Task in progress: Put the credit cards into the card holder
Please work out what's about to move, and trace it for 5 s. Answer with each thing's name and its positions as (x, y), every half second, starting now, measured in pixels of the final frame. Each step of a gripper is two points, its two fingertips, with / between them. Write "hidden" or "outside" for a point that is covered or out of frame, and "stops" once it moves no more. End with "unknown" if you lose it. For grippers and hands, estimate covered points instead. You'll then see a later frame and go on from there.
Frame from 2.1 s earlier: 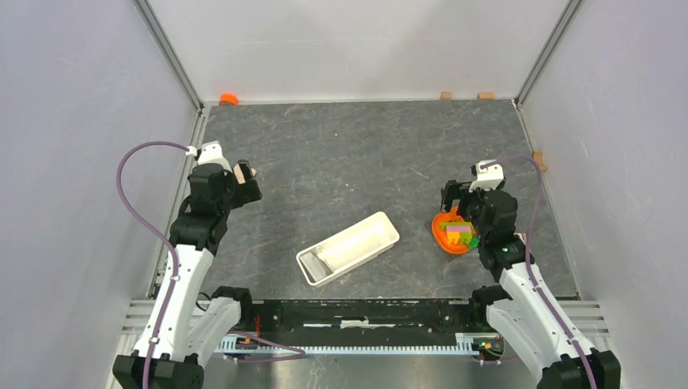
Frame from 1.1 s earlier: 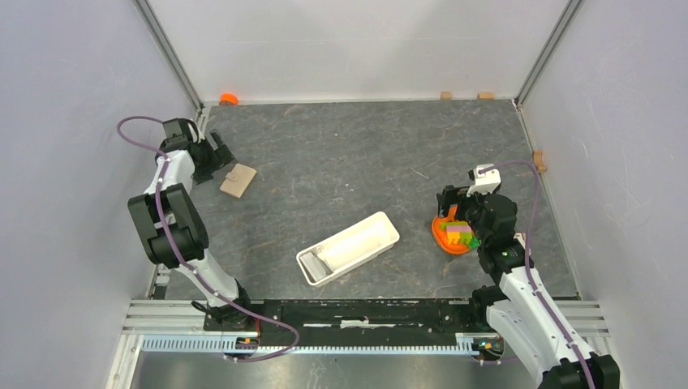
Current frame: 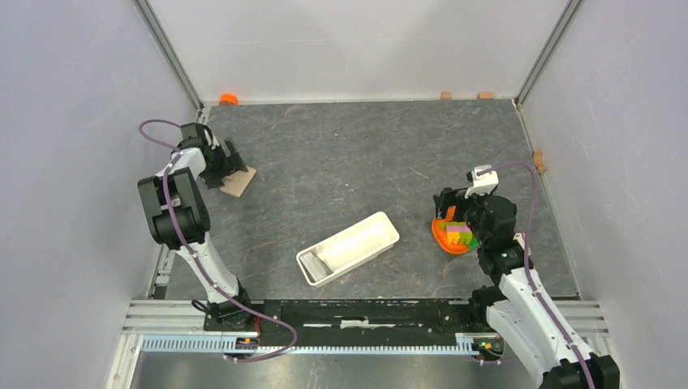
tan card holder: (238, 181) (265, 177) (271, 175) (285, 172) (309, 170) (338, 169) (356, 175) (367, 178) (373, 182) (373, 184) (374, 196)
robot's left gripper: (225, 183)/(247, 170) (252, 181)/(276, 172) (251, 184)/(273, 177) (274, 179)/(274, 179) (303, 161)/(303, 161) (331, 173)/(331, 173) (352, 183)/(352, 183) (356, 187)/(356, 187) (357, 189)/(357, 189) (344, 180)/(354, 190) (359, 200)/(366, 213)
robot's right gripper: (434, 195)/(463, 189) (433, 196)/(462, 190) (432, 197)/(461, 190) (432, 197)/(461, 191) (414, 202)/(438, 194) (376, 192)/(385, 186) (372, 185)/(377, 177) (377, 175)/(378, 172) (378, 181)/(378, 174) (378, 177)/(378, 177) (375, 192)/(375, 192)

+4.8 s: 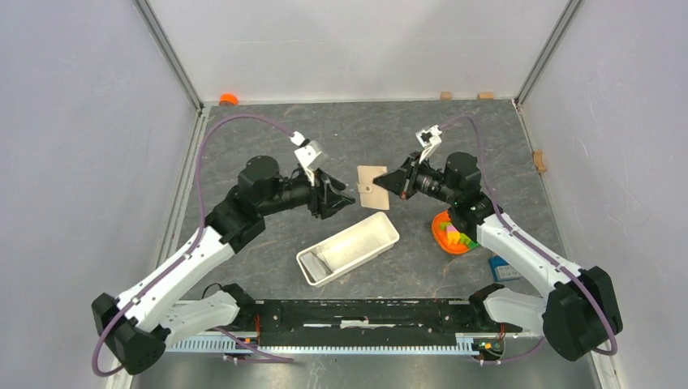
tan card holder: (373, 187) (375, 215) (380, 227) (380, 225) (382, 230) (381, 227) (388, 211) (387, 209) (383, 213) (375, 210) (355, 196)
robot's left gripper: (347, 187)/(355, 199) (364, 220)/(370, 233) (364, 223)/(370, 235) (367, 226)/(373, 238) (371, 237)/(371, 238) (373, 242)/(373, 242) (358, 217)/(372, 236) (357, 207)/(382, 217) (358, 220)/(368, 225) (362, 217)/(362, 217) (357, 201)/(357, 201)
robot's right gripper: (375, 180)/(375, 180) (374, 208)/(374, 208) (373, 220)/(373, 220) (373, 219)/(373, 219) (372, 224)/(372, 224) (374, 220)/(374, 220) (387, 202)/(387, 202) (388, 201)/(388, 201) (384, 205)/(384, 205) (382, 205)/(382, 205) (379, 203)/(397, 191)

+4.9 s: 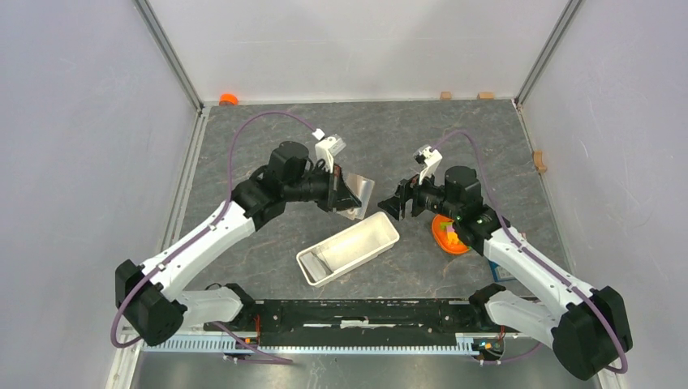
tan card holder: (355, 196) (361, 199) (353, 188) (347, 186) (344, 186) (344, 185) (345, 183) (346, 180) stops
robot's left gripper: (360, 202)/(360, 202) (363, 191)/(363, 191) (351, 182)/(351, 182) (332, 195)/(332, 195) (334, 192)/(334, 192) (336, 186)/(336, 186) (337, 185)/(337, 185) (337, 186)/(337, 186) (326, 187)/(326, 187) stops
robot's right gripper: (379, 203)/(396, 190) (382, 201)/(401, 190) (379, 208)/(396, 201) (359, 187)/(367, 184) (346, 182)/(362, 175) (342, 190)/(360, 182) (345, 190)/(363, 182) (357, 186)/(371, 182) (377, 187)/(390, 184) (372, 182)/(384, 179) (343, 183)/(355, 175)

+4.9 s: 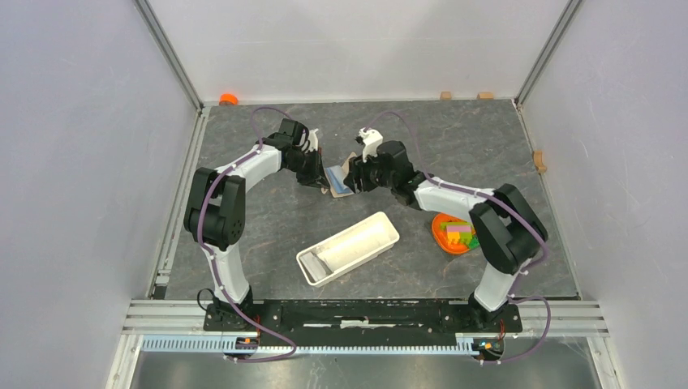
robot's left gripper: (329, 187)/(329, 187) (329, 187)/(329, 187) (329, 187)/(329, 187) (329, 187)/(329, 187) (328, 186)/(328, 186) (327, 187)/(327, 187) (328, 187)/(328, 187) (329, 187)/(329, 187) (324, 196)/(324, 196) (307, 194)/(307, 194) (301, 189)/(315, 187)
robot's right gripper: (345, 181)/(357, 174) (339, 188)/(353, 178) (341, 188)/(355, 180) (359, 180)/(377, 173) (344, 178)/(363, 168) (338, 182)/(356, 171) (345, 172)/(363, 162) (340, 170)/(358, 159) (326, 163)/(339, 154) (341, 173)/(342, 173) (353, 191)/(366, 185)

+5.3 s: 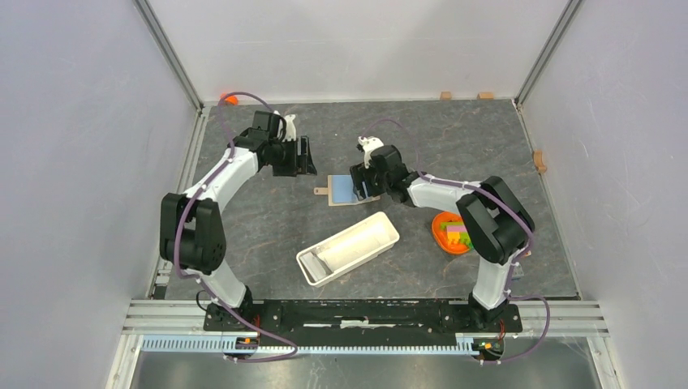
robot's left gripper: (297, 174)/(316, 173) (317, 180)/(334, 182) (332, 186)/(347, 187) (344, 197)/(354, 196) (337, 181)/(353, 182) (292, 172)/(321, 177) (278, 177)/(308, 182) stops
robot's right gripper: (356, 189)/(374, 181) (359, 182)/(372, 176) (358, 194)/(367, 189) (360, 195)/(371, 189) (358, 183)/(371, 176) (349, 229)/(366, 216) (318, 271)/(337, 250) (314, 277)/(335, 256) (306, 280)/(323, 262) (307, 280)/(320, 266) (312, 275)/(319, 267)

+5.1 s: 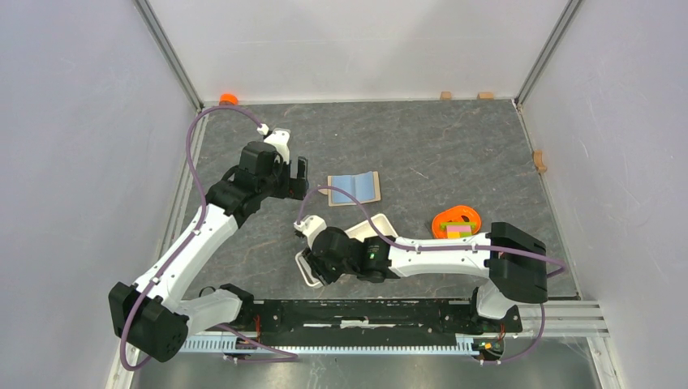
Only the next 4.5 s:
robot's right gripper: (313, 274)/(318, 268) (315, 271)/(315, 271) (316, 270)/(316, 270) (320, 269)/(320, 269) (319, 269)/(319, 269) (321, 267)/(321, 267) (320, 265)/(320, 265) (324, 258)/(326, 256) (321, 257)/(324, 254) (316, 256)/(322, 251)

